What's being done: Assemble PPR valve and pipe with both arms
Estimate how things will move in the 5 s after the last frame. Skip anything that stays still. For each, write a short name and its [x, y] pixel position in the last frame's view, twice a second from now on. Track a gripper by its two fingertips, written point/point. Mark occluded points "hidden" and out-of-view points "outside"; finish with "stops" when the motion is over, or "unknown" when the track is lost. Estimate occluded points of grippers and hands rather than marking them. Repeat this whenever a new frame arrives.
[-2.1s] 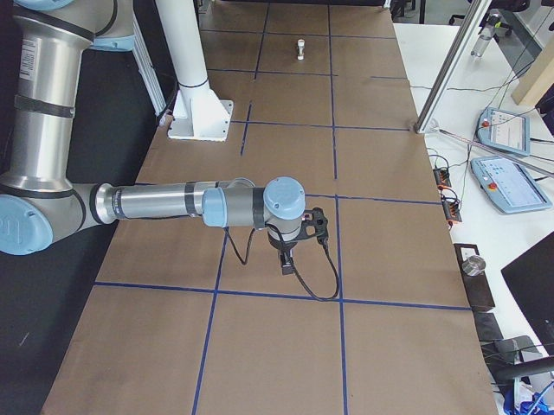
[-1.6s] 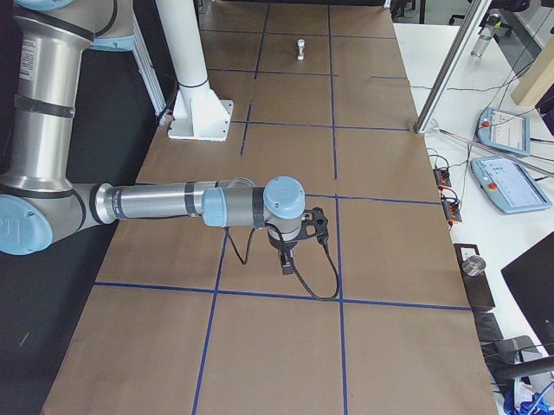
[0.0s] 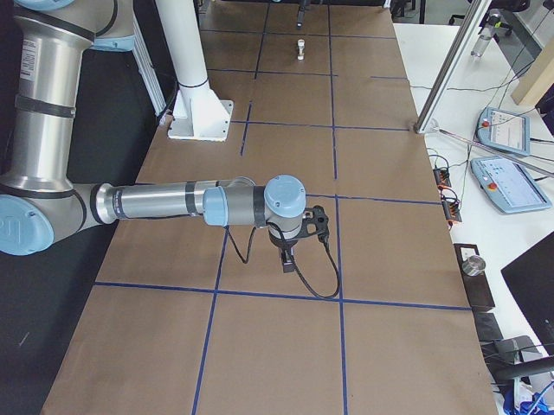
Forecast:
white PPR valve: [300, 49] [300, 49] [300, 49] [301, 49] [302, 49] [302, 52] [294, 66] [287, 82] [290, 104] [291, 112] [291, 116]
robot's left gripper: [297, 26]/[296, 32] [298, 40]/[296, 48] [298, 42]/[297, 50] [298, 44]/[297, 52] [299, 47]/[298, 51] [301, 45]/[300, 49] [300, 54]/[299, 58] [284, 78]/[283, 83] [288, 100]/[287, 105] [289, 108]/[288, 114] [289, 112]/[288, 117]

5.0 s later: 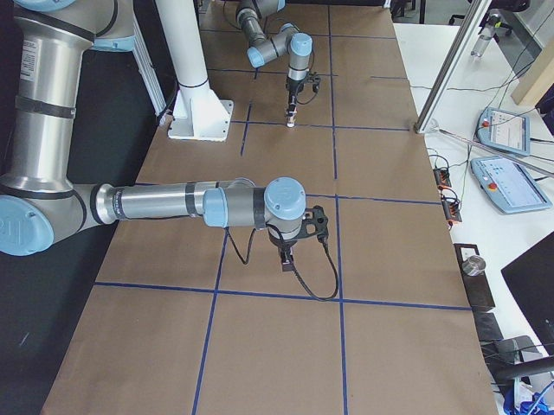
small metal pipe fitting: hidden hidden hidden [298, 237] [298, 237] [298, 237] [298, 237] [298, 232] [300, 221] [300, 198] [298, 156]
robot's left gripper: [289, 112]/[288, 117] [289, 112]/[289, 118] [289, 109]/[289, 119] [289, 102]/[288, 112] [288, 93]/[287, 102] [289, 92]/[287, 100] [289, 92]/[288, 100] [289, 92]/[288, 99] [291, 89]/[290, 96] [292, 78]/[291, 83] [290, 59]/[290, 64]
robot's right gripper: [281, 234]/[286, 263] [281, 234]/[286, 263] [281, 234]/[286, 263] [284, 227]/[286, 254] [289, 218]/[291, 242] [293, 218]/[295, 239] [294, 223]/[296, 244] [292, 225]/[294, 245] [293, 230]/[294, 236] [297, 183]/[297, 190] [292, 115]/[291, 121]

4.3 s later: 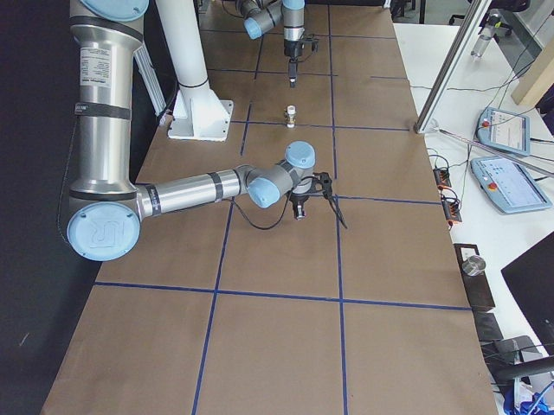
small metal pipe fitting: [300, 214] [298, 172] [297, 130] [295, 99] [293, 102] [293, 104] [292, 104] [292, 104] [292, 105] hidden hidden
robot's left gripper: [292, 83]/[291, 90] [291, 65]/[291, 71] [290, 52]/[290, 58] [290, 51]/[290, 57] [290, 51]/[290, 57] [290, 51]/[290, 57] [289, 50]/[290, 56] [289, 49]/[289, 55] [288, 49]/[289, 54] [288, 46]/[286, 52] [294, 30]/[289, 37]
robot's right gripper: [296, 209]/[297, 216] [294, 135]/[293, 142] [293, 96]/[291, 101] [293, 95]/[291, 100] [291, 98]/[288, 103] [290, 100]/[288, 104] [291, 101]/[288, 105] [291, 101]/[289, 106] [293, 95]/[287, 109] [292, 101]/[285, 118] [290, 150]/[286, 170]

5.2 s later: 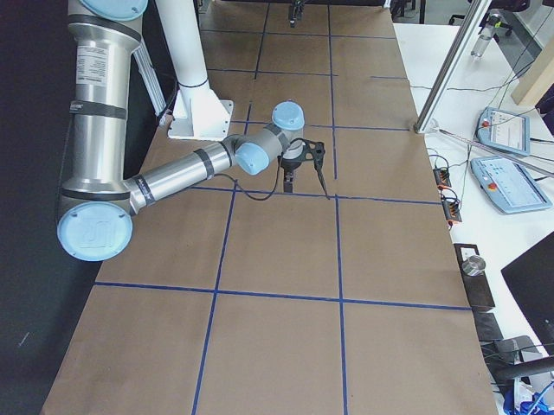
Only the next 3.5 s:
robot's left gripper: [297, 23]/[291, 30] [305, 5]/[299, 12] outside/[297, 1] outside stops
robot's right gripper: [292, 169]/[290, 191] [294, 228]/[297, 255] [289, 253]/[295, 282] [286, 256]/[291, 286] [284, 255]/[289, 284] [282, 258]/[286, 287] [282, 261]/[286, 291] [285, 254]/[291, 284]

